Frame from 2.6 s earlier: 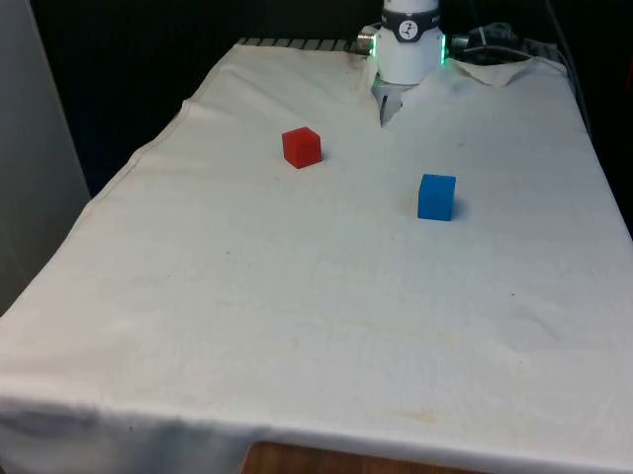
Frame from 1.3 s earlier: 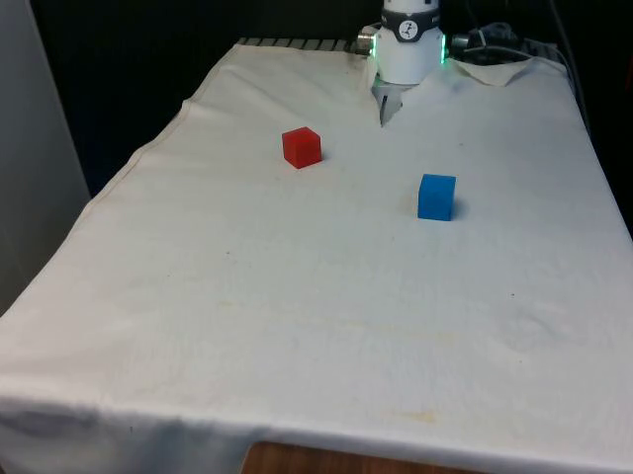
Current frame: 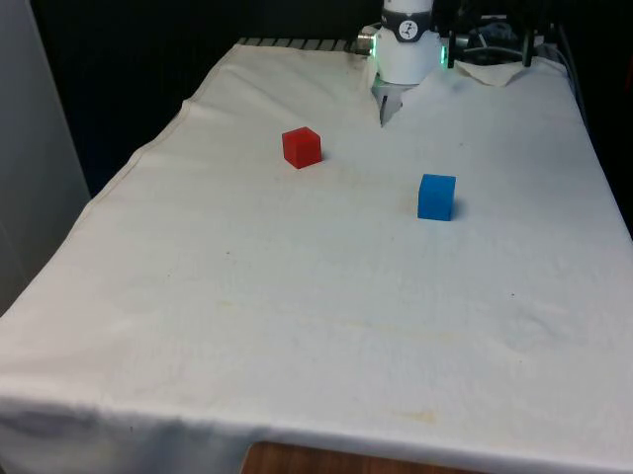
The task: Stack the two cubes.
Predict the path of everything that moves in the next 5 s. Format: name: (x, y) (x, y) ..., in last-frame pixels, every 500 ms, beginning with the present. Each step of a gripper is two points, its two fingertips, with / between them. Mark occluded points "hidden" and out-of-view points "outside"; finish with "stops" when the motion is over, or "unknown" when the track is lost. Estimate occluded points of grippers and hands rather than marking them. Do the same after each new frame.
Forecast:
blue cube: (436, 198) (436, 198) (436, 198) (436, 198) (436, 198) (436, 198) (436, 198) (436, 198) (435, 198) (436, 181) (439, 161)
black two-finger gripper: (450, 67)/(527, 66) (438, 98)/(513, 98) (426, 129)/(498, 129) (417, 152)/(487, 153) (412, 163)/(480, 164) (407, 174)/(473, 175) (404, 184)/(469, 187) (404, 195)/(467, 198) (412, 209)/(457, 211) (416, 196)/(457, 198) (419, 176)/(460, 178)

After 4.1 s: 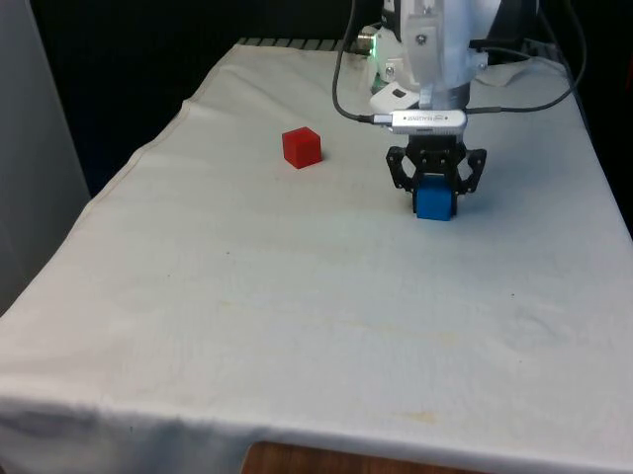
blue cube: (434, 198) (437, 177) (440, 157) (439, 141) (432, 131) (426, 121) (410, 112) (392, 102) (374, 93) (354, 99) (334, 106)
black two-finger gripper: (414, 211)/(454, 213) (417, 192)/(457, 194) (419, 172)/(461, 175) (418, 156)/(460, 159) (412, 146)/(453, 149) (406, 136)/(446, 138) (391, 127)/(430, 129) (374, 117)/(412, 119) (357, 108)/(394, 110) (338, 113)/(373, 116) (318, 118)/(352, 121)

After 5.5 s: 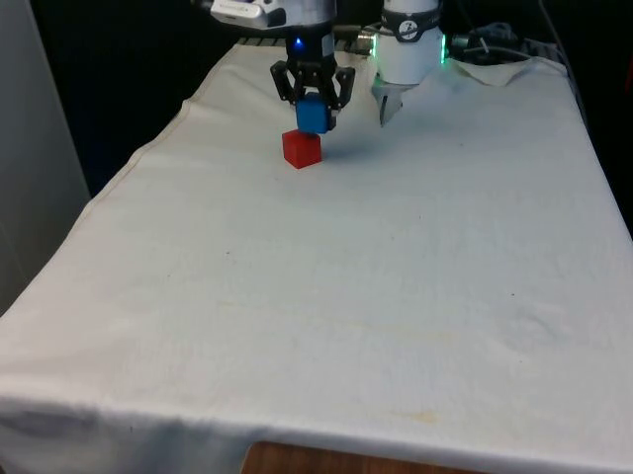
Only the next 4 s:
blue cube: (314, 113) (303, 115) (295, 117) (296, 118) (297, 118) (299, 119) stops
black two-finger gripper: (299, 123)/(331, 127) (288, 125)/(320, 130) (280, 127)/(312, 132) (281, 127)/(313, 133) (283, 127)/(315, 133) (285, 127)/(317, 133) (284, 123)/(319, 130) (280, 118)/(321, 125) (277, 114)/(323, 120)

